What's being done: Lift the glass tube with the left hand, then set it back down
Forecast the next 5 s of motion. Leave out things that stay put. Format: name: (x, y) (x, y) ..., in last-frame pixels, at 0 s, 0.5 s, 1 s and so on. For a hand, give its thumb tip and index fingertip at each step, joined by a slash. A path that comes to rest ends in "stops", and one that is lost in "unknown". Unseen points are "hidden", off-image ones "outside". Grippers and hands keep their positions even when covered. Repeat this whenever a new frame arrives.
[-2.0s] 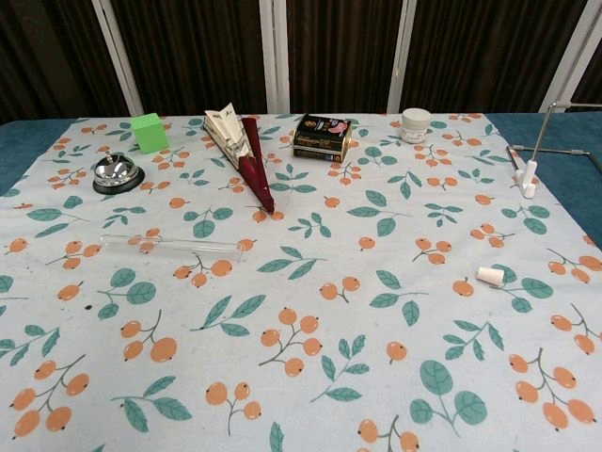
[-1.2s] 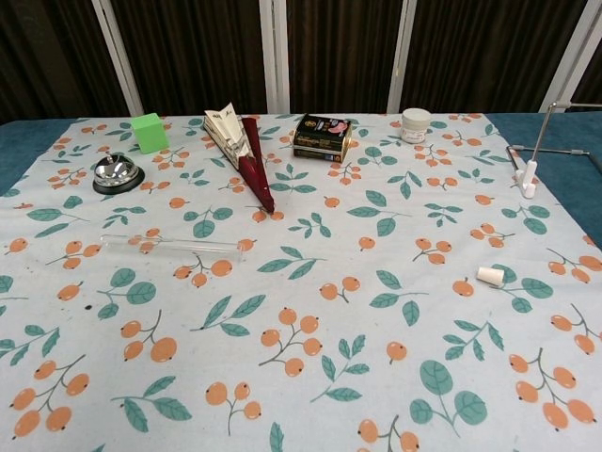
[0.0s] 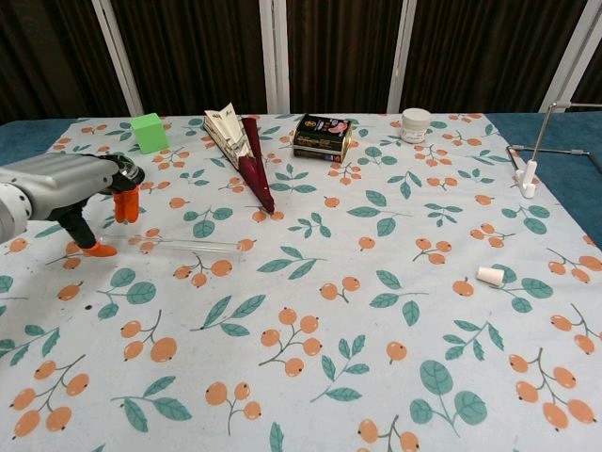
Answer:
clear glass test tube: (171, 247) (171, 247) (169, 239) (172, 238) (183, 225) (185, 155) (181, 84) (169, 75) stops
left hand: (115, 252)/(132, 220) (147, 253)/(160, 232) (150, 250)/(155, 234) (149, 252)/(157, 236) (158, 242)/(166, 223) (164, 177)/(169, 156) (160, 114)/(163, 89) (148, 106)/(150, 82) stops
right hand: outside outside outside outside outside outside outside (519, 272)/(508, 236) (494, 274)/(490, 244) (486, 281)/(485, 253) (493, 282)/(497, 262)

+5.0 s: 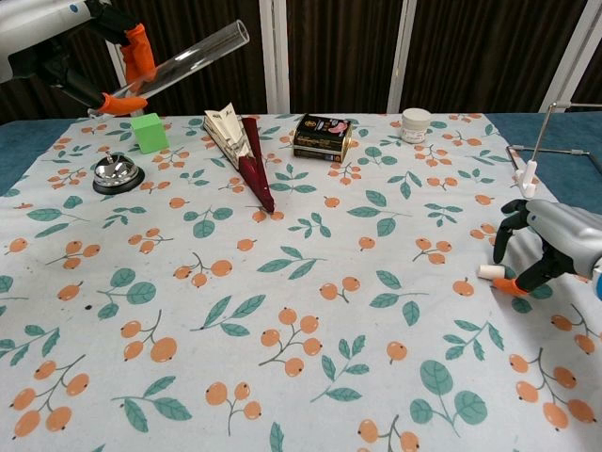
clear glass test tube: (168, 73) (167, 74) (169, 77) (171, 75) (203, 85) (253, 101) (282, 117) (287, 114) (293, 113) (300, 115) (303, 118)
white rubber stopper: (491, 272) (491, 273) (491, 272) (487, 264) (488, 184) (492, 89) (482, 46) (444, 49) (424, 46) (406, 41) (406, 50)
left hand: (147, 104)/(149, 80) (144, 104)/(146, 81) (146, 106)/(149, 82) (148, 103)/(151, 81) (180, 114)/(183, 93) (232, 130)/(233, 109) (260, 144)/(262, 125) (265, 142)/(267, 122) (272, 142)/(273, 123) (280, 145)/(280, 126) (282, 147)/(281, 128)
right hand: (493, 282)/(497, 262) (492, 285)/(496, 263) (490, 281)/(495, 263) (485, 272)/(490, 255) (486, 193)/(491, 175) (490, 100)/(496, 79) (481, 58)/(485, 33) (447, 61)/(443, 35) (427, 57)/(421, 33) (410, 54)/(404, 29) (409, 62)/(404, 38)

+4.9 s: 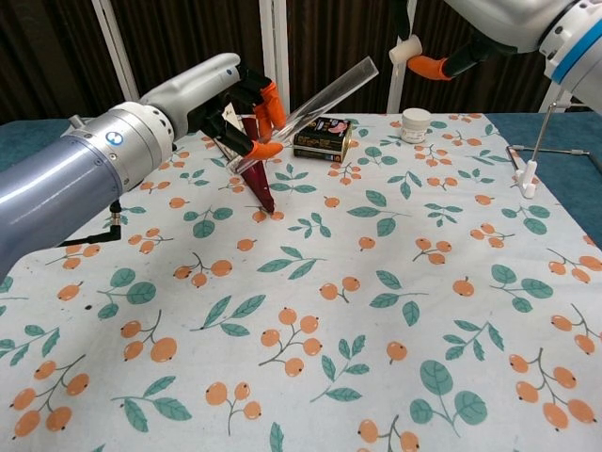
clear glass test tube: (302, 118) (306, 120) (309, 120) (310, 121) (313, 122) (315, 123) (318, 123) (323, 120) (327, 117) (332, 111) (333, 105)
white rubber stopper: (405, 50) (408, 50) (409, 56) (406, 57) (403, 61) (403, 63) (404, 60) (404, 60) (406, 57) (409, 48) (410, 42)
left hand: (281, 147)/(280, 127) (285, 149)/(284, 130) (288, 150)/(286, 131) (290, 151)/(288, 132) (293, 151)/(291, 133) (294, 153)/(293, 135) (299, 153)/(296, 135) (304, 152)/(301, 132) (310, 149)/(306, 130) (315, 143)/(311, 124) (317, 137)/(312, 117)
right hand: (408, 62)/(404, 38) (411, 62)/(407, 38) (411, 68)/(407, 43) (408, 70)/(404, 45) (406, 72)/(402, 49) (406, 74)/(400, 50) (406, 71)/(399, 48) (407, 71)/(400, 48) (408, 68)/(401, 45) (410, 62)/(401, 36) (417, 62)/(399, 28)

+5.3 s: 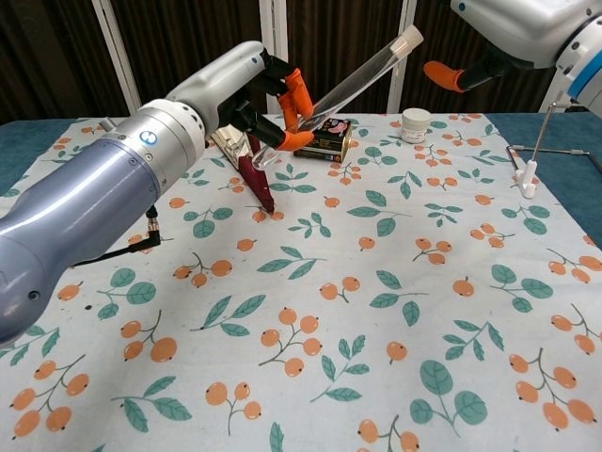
clear glass test tube: (329, 105) (323, 104) (319, 101) (316, 100) (314, 100) (319, 103) (327, 106) (328, 106) (332, 109) stops
white rubber stopper: (406, 42) (400, 42) (396, 39) (393, 38) (390, 39) (394, 43) (405, 44) (407, 45) (410, 47) (412, 46) (414, 43)
left hand: (313, 136)/(309, 117) (305, 137)/(301, 118) (301, 135)/(296, 115) (299, 134)/(294, 115) (298, 133)/(293, 114) (301, 135)/(297, 116) (309, 138)/(305, 119) (310, 139)/(307, 120) (314, 140)/(309, 121) (317, 140)/(312, 120) (319, 139)/(314, 119)
right hand: (425, 67)/(400, 27) (436, 73)/(408, 30) (438, 78)/(413, 32) (436, 85)/(413, 36) (429, 96)/(411, 51) (422, 102)/(406, 58) (413, 99)/(402, 43) (412, 104)/(401, 45) (412, 108)/(402, 47) (413, 108)/(404, 45) (415, 106)/(404, 37)

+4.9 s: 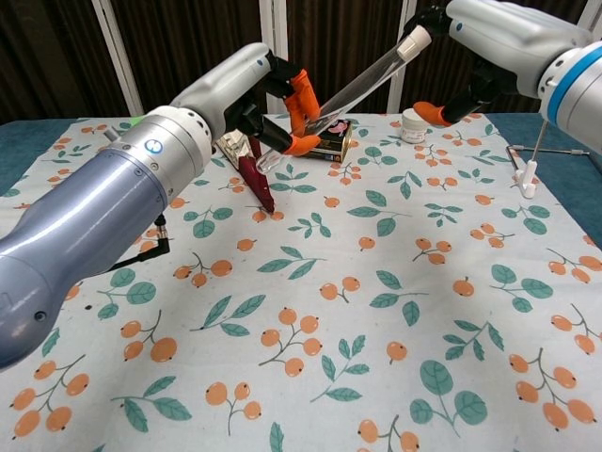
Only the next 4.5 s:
clear glass test tube: (337, 107) (334, 107) (305, 128) (269, 179) (258, 220) (241, 247) (228, 255) (220, 263) (211, 266) (211, 266)
white rubber stopper: (414, 43) (413, 44) (379, 72) (345, 138) (336, 193) (321, 226) (308, 242) (295, 269) (289, 266) (289, 266)
left hand: (320, 139)/(314, 119) (316, 139)/(311, 120) (288, 157)/(284, 137) (252, 202)/(252, 182) (239, 242)/(242, 221) (225, 264)/(228, 244) (209, 268)/(214, 250) (190, 266)/(201, 246) (158, 257)/(182, 210) (128, 243)/(160, 171)
right hand: (414, 106)/(404, 42) (419, 103)/(403, 17) (451, 92)/(438, 8) (476, 79)/(466, 0) (479, 63)/(472, 0) (481, 61)/(474, 0) (482, 66)/(475, 0) (479, 68)/(473, 0) (496, 76)/(495, 0) (520, 93)/(524, 0)

